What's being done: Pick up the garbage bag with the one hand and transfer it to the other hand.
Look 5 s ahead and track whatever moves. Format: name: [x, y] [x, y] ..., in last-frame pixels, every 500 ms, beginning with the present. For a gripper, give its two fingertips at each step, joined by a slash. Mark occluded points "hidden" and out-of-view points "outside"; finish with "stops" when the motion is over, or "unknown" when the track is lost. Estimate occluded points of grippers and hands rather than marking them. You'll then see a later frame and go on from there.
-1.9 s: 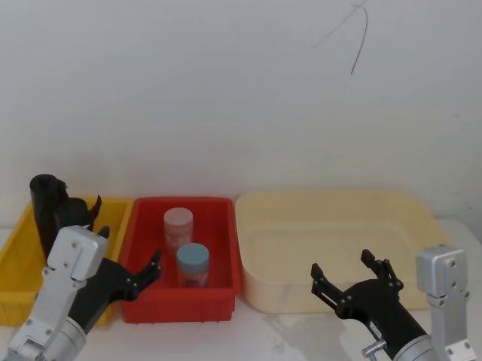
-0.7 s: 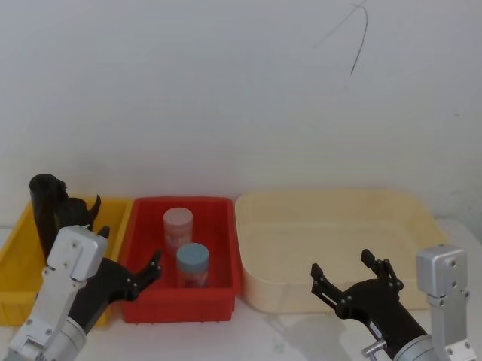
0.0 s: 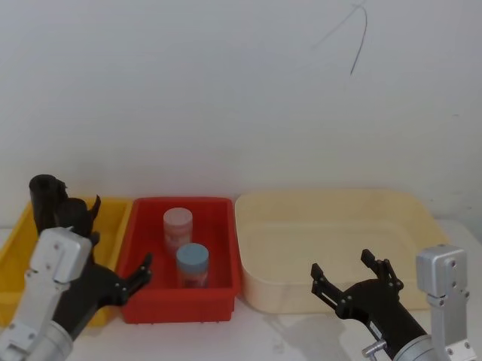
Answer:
black garbage bag roll: [78, 247] [78, 247] [78, 247] [78, 247] [78, 247] [80, 245] [82, 241] [85, 236] [90, 212] [113, 178] [168, 164]
robot's left gripper: [106, 232]/[155, 255] [67, 237]/[118, 255] [44, 230]/[95, 243] [51, 218]/[100, 231] [62, 207]/[109, 224] [72, 202]/[113, 218] [82, 203]/[107, 213] [84, 201]/[108, 211] [87, 169]/[112, 180] [109, 131]/[133, 143] [173, 115]/[194, 128]
robot's right gripper: [316, 265]/[364, 251] [316, 265]/[364, 251] [316, 265]/[364, 251] [316, 265]/[364, 251] [316, 265]/[364, 251] [316, 265]/[364, 251] [316, 265]/[364, 251] [316, 265]/[364, 251] [316, 265]/[364, 251] [316, 265]/[364, 251] [315, 249]/[362, 235]

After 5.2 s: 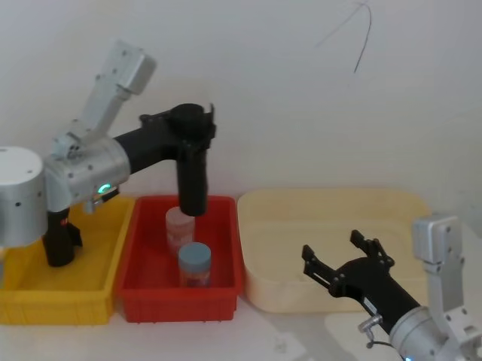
black garbage bag roll: [191, 159] [227, 160] [256, 174] [260, 184] [263, 192] [260, 194] [263, 198] [265, 201] [265, 202] [269, 201] [281, 202]
robot's left gripper: [196, 114]/[217, 128] [235, 116]/[254, 131] [266, 127]/[285, 143] [280, 143]/[298, 160] [279, 151]/[296, 169] [280, 152]/[298, 169] [285, 155]/[302, 170] [287, 161]/[305, 175] [288, 162]/[305, 177] [281, 158]/[311, 182] [247, 152]/[282, 174]
robot's right gripper: [306, 247]/[352, 232] [274, 242]/[319, 223] [261, 234]/[305, 216] [257, 230]/[300, 215] [247, 223]/[289, 210] [231, 226]/[271, 214] [223, 224]/[264, 211] [228, 217]/[261, 206] [234, 213]/[255, 206] [238, 212]/[259, 205] [251, 205]/[272, 200]

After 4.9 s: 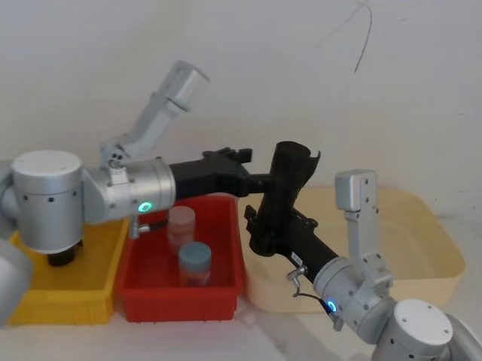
black garbage bag roll: [279, 198] [285, 220] [291, 238] [303, 245] [336, 268] stops
robot's left gripper: [255, 153]/[290, 176] [209, 161]/[245, 178] [164, 184]/[201, 197] [149, 192]/[187, 205] [145, 195]/[183, 207] [143, 196]/[181, 207] [116, 183]/[156, 194] [99, 175]/[141, 186] [94, 173]/[136, 184] stops
robot's right gripper: [247, 207]/[269, 201] [261, 202]/[282, 198] [271, 207]/[300, 202] [285, 187]/[327, 183] [315, 145]/[361, 141] [299, 158]/[343, 149] [241, 215]/[283, 199] [197, 235]/[241, 215] [165, 223]/[210, 201] [144, 233]/[188, 210] [140, 246]/[181, 219]

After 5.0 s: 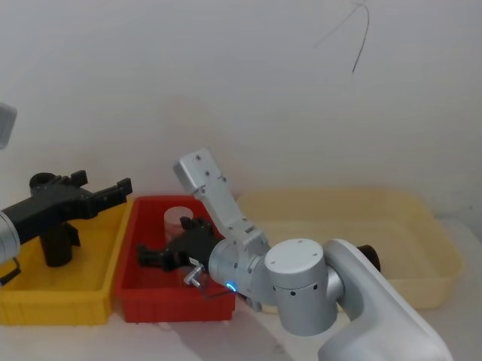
small jar with blue lid: [194, 268] [194, 268] [194, 268] [195, 267] [198, 257] [217, 223] [250, 194] [271, 208] [292, 221] [305, 229] [305, 229]
robot's right gripper: [140, 246]/[181, 219] [153, 253]/[192, 224] [167, 260]/[204, 230] [177, 262]/[210, 238] [181, 254]/[207, 240] [195, 207]/[224, 198] [257, 158]/[287, 155] [322, 153]/[365, 153] [320, 164]/[366, 161] [284, 191]/[329, 179] [227, 238]/[271, 213]

